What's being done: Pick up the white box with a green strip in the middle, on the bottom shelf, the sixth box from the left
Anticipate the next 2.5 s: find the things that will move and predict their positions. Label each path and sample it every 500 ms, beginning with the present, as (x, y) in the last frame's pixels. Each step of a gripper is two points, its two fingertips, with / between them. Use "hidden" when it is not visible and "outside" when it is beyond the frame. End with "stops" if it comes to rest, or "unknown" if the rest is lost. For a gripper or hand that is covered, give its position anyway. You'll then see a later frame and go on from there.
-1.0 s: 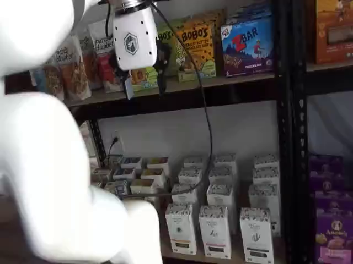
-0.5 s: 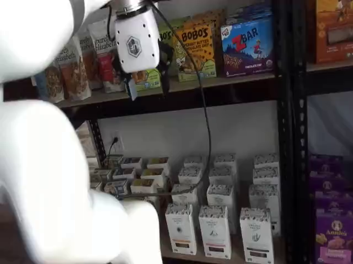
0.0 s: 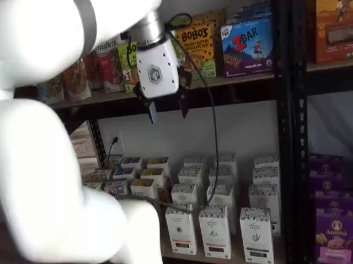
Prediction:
gripper: (155, 118)/(183, 113) (176, 153)/(203, 149) (188, 181)/(214, 181) (198, 199)/(223, 199) (204, 207)/(227, 207) (208, 212)/(230, 211)

